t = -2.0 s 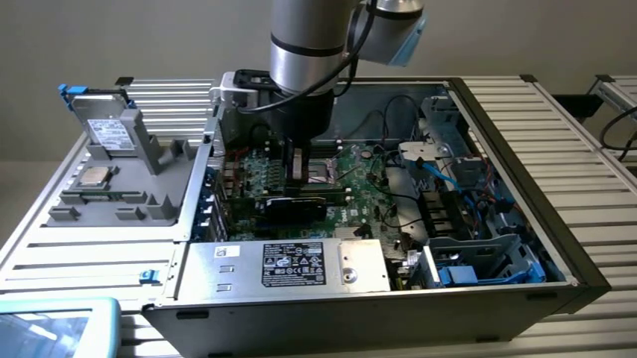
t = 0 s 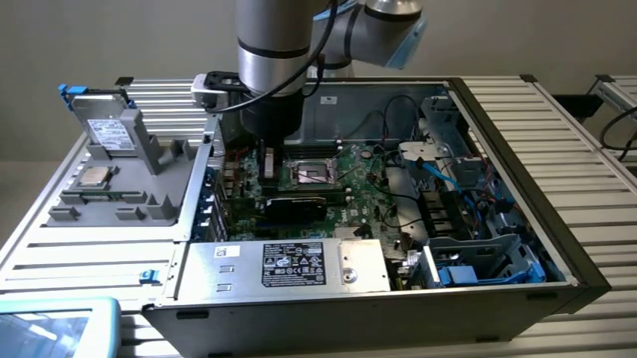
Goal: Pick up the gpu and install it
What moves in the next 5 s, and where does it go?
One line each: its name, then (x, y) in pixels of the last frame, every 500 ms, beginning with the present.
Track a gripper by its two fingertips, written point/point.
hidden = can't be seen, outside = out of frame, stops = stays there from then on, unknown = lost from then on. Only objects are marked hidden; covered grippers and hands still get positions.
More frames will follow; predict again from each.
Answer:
gripper: (270, 191)/(270, 192) (263, 192)/(263, 193) (261, 193)/(261, 194) (260, 192)/(260, 192) (260, 191)/(260, 192) (258, 191)/(258, 192) (257, 190)/(257, 191) (257, 193)/(257, 194) stops

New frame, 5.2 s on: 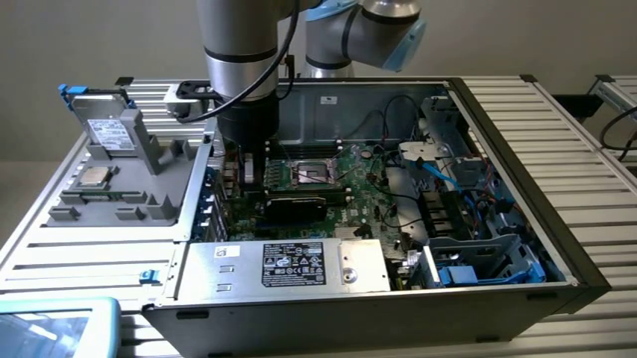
gripper: (257, 197)/(257, 198) (257, 197)/(257, 198) (258, 199)/(258, 200) (258, 200)/(258, 201) (257, 193)/(257, 194) (269, 191)/(269, 191) (284, 190)/(284, 191) (300, 189)/(300, 190) (305, 189)/(305, 190) (309, 190)/(309, 190) (309, 193)/(309, 194)

